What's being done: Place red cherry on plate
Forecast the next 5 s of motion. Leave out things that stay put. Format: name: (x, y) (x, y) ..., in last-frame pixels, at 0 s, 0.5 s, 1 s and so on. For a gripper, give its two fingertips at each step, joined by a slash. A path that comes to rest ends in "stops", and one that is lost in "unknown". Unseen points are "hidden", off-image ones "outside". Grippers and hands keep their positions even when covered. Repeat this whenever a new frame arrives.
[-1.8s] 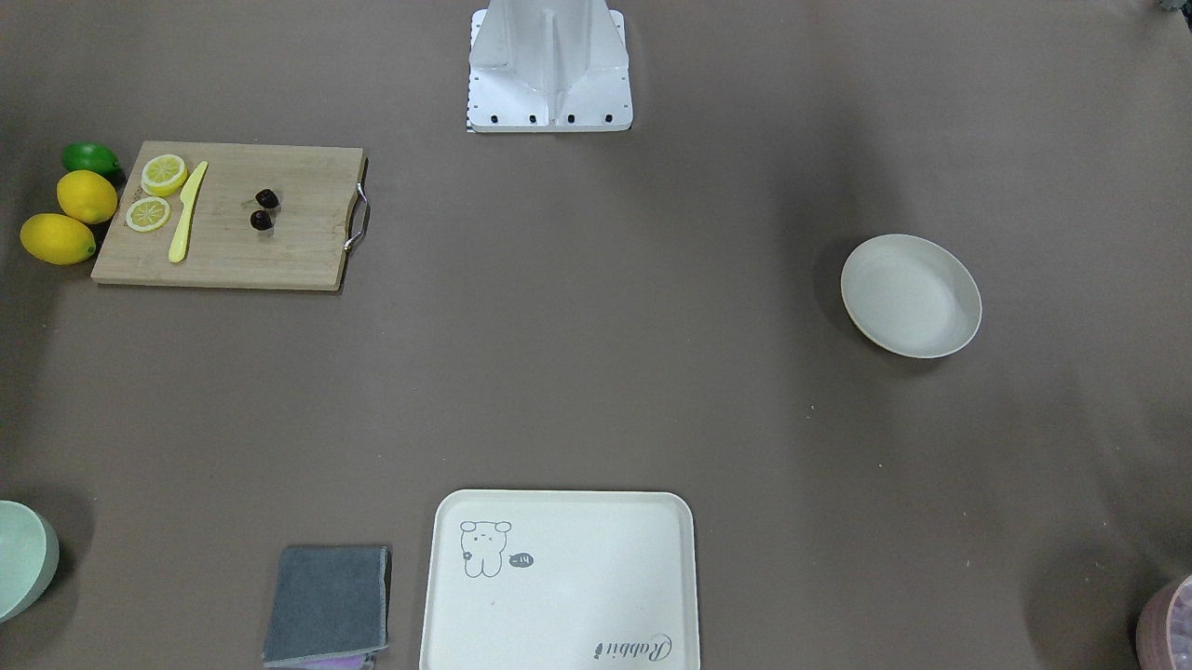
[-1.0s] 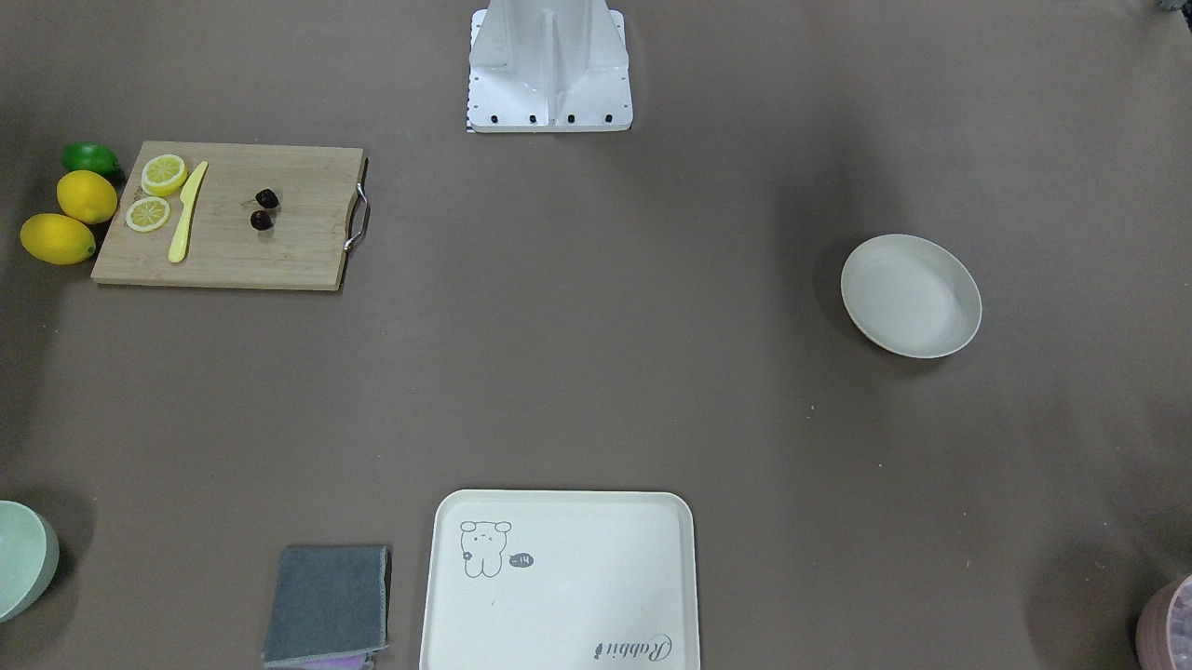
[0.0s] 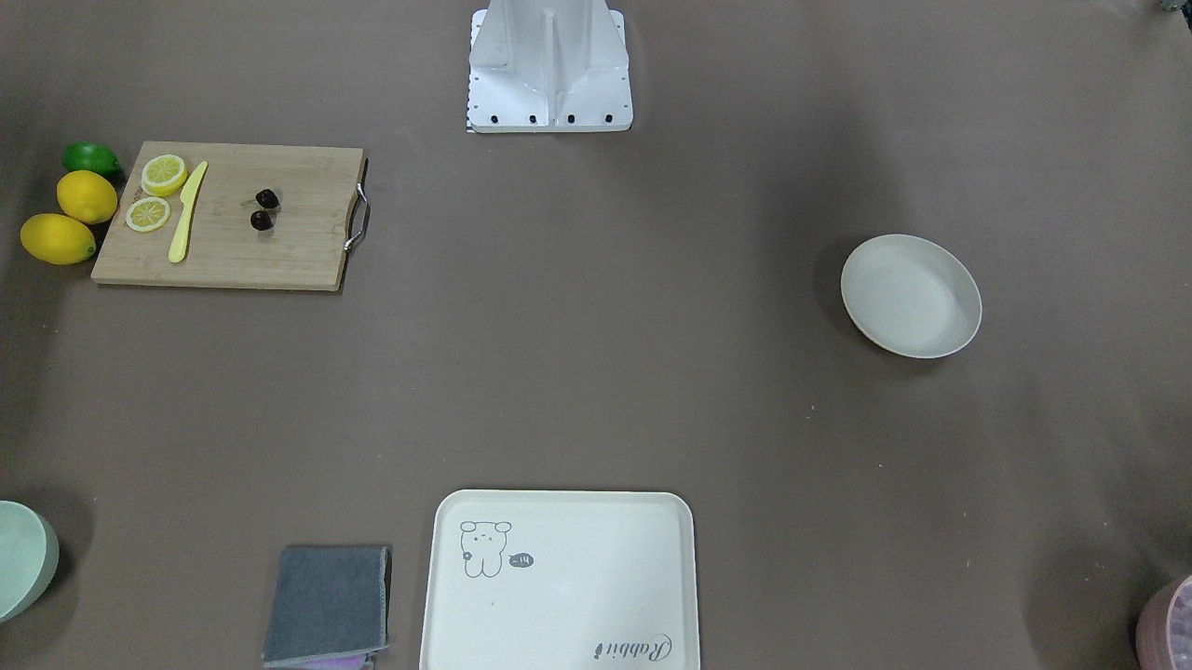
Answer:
robot's left gripper: outside outside (1190, 216)/(1134, 195) (1145, 257)/(1093, 233) (1103, 279)/(1054, 257) (1041, 295)/(996, 275) (1022, 302)/(976, 282) (1008, 309)/(963, 291) (981, 309)/(940, 294) (969, 305)/(942, 294) (956, 296)/(955, 296)

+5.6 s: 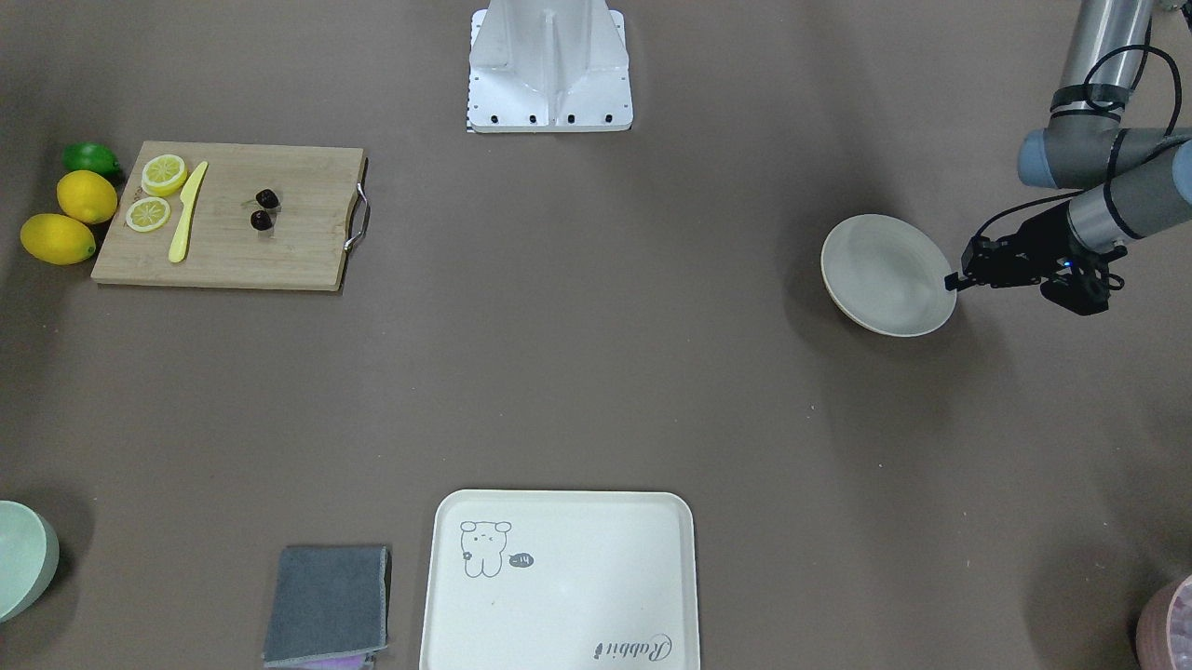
cream round plate: (888, 275) (843, 279) (784, 282) (696, 287) (631, 289) (599, 289) (583, 292) stops
robot's left gripper: (949, 288)/(948, 287) (908, 283)/(906, 282) (857, 290)/(855, 290) (766, 288)/(764, 287) (699, 287)/(697, 287) (665, 283)/(663, 283) (649, 292)/(647, 292) (649, 296)/(645, 296) (661, 293)/(622, 289) (711, 290)/(650, 284) (836, 291)/(776, 283)

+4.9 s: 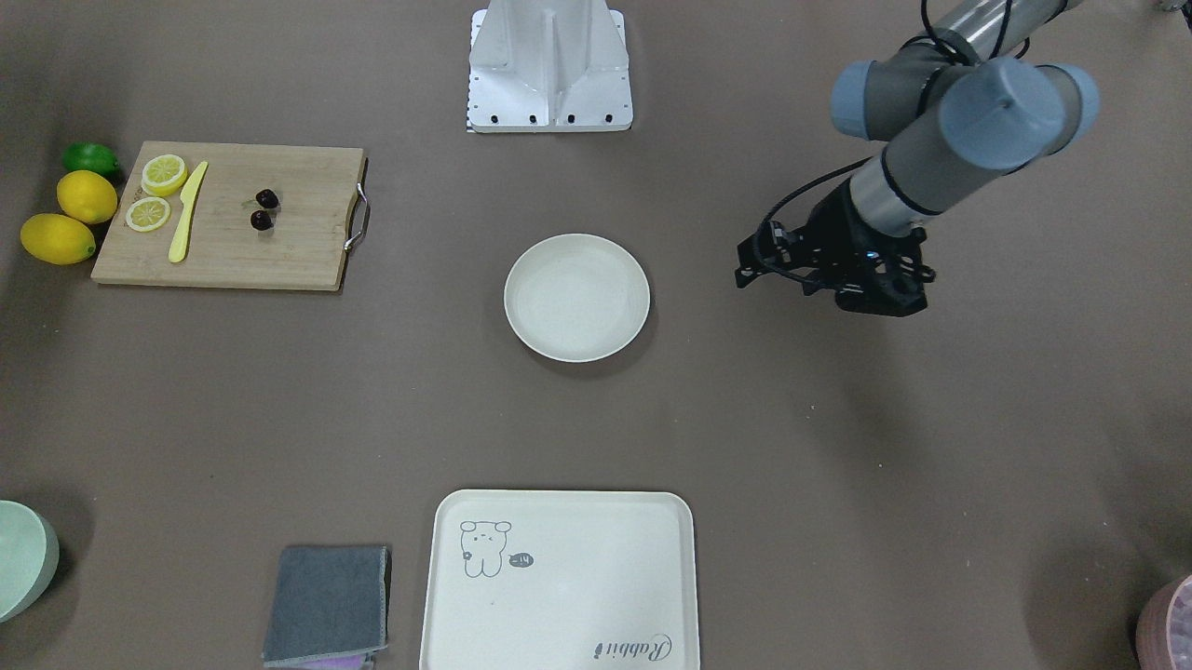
robot's left gripper: (807, 290)/(746, 283) (904, 293)/(848, 286) (990, 291)/(937, 287) (1032, 284)/(978, 286) (1042, 283)/(989, 286) stops
robot's right gripper: outside outside outside (134, 224)/(47, 230) (228, 204)/(151, 210) (249, 205)/(179, 211) (274, 228)/(210, 233) (289, 234)/(230, 238) (292, 232)/(239, 234) (272, 231)/(242, 233) (268, 230)/(254, 231)

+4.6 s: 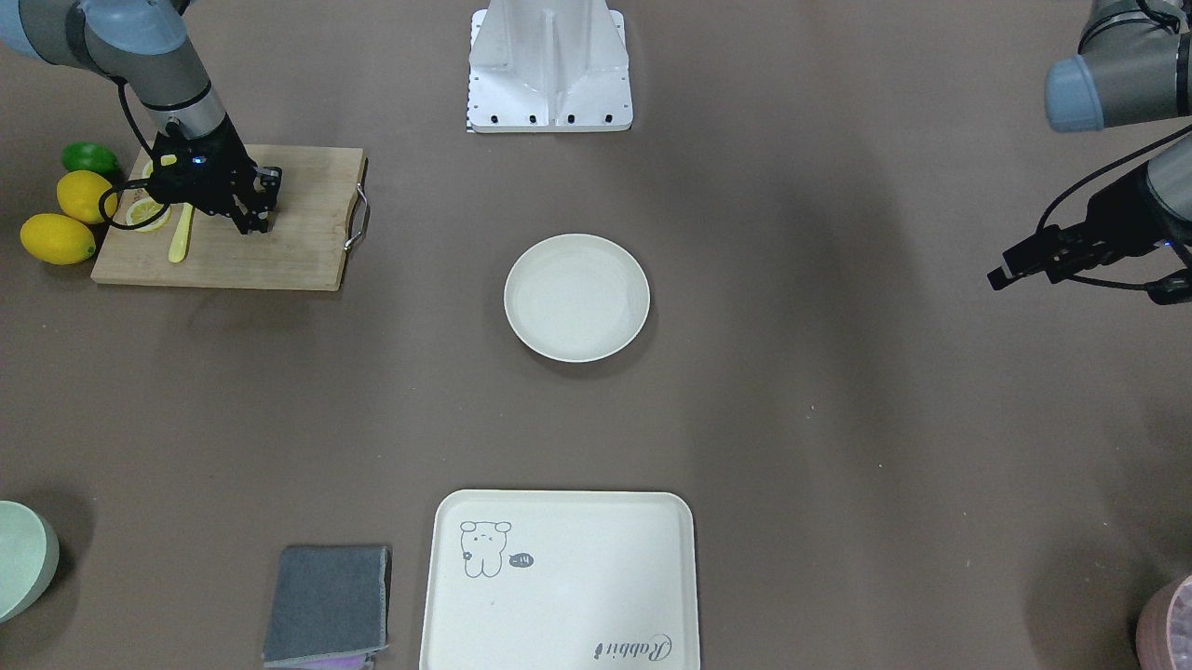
dark red cherry pair: (263, 210) (265, 197) (274, 178) (299, 148) hidden hidden hidden hidden hidden hidden hidden
robot's right gripper: (267, 232)/(246, 233) (271, 226)/(257, 228) (278, 197)/(263, 198) (302, 166)/(284, 166) (358, 160)/(340, 160) (438, 189)/(420, 190) (502, 212)/(486, 212) (543, 247)/(528, 247) (578, 280)/(564, 280) (582, 301)/(568, 301) (578, 314)/(564, 314)

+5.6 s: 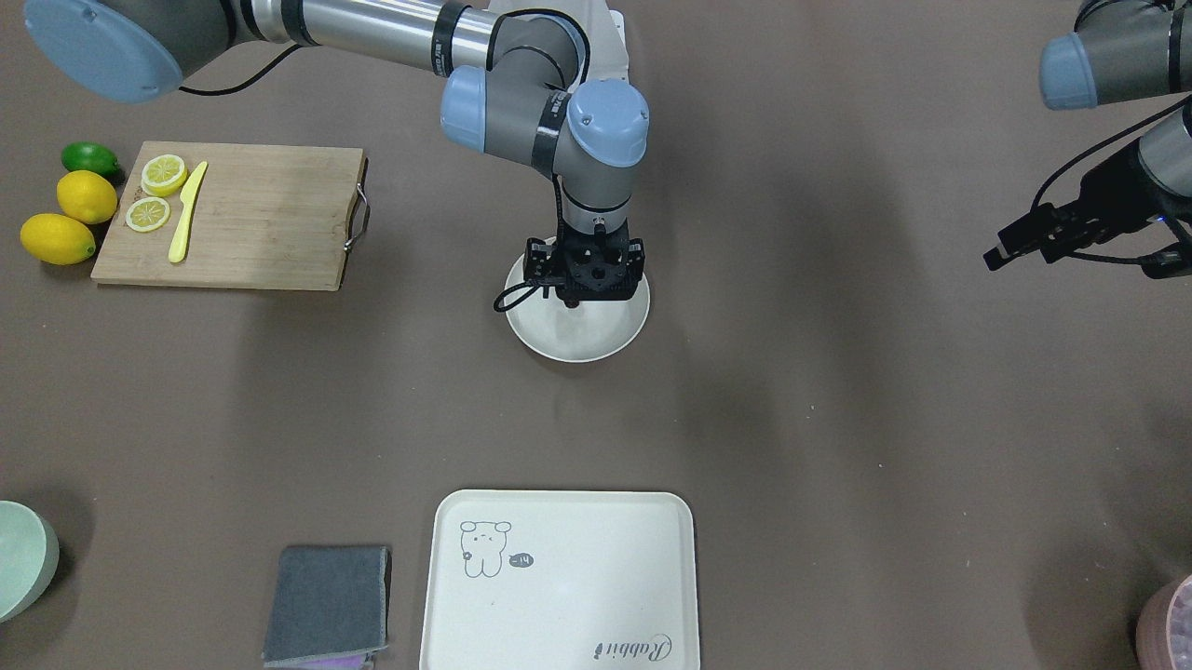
robot's left gripper: (1042, 258)/(988, 264) (1043, 257)/(990, 263) (1053, 250)/(998, 253) (1069, 240)/(1013, 236) (1075, 234)/(1018, 230) (1115, 231)/(1059, 225) outside/(1137, 219) outside outside outside outside
robot's right gripper: (608, 300)/(550, 300) (580, 248)/(510, 249) (470, 244)/(393, 247) (344, 272)/(259, 278) (224, 272)/(134, 283) (116, 279)/(21, 292) outside outside outside outside outside

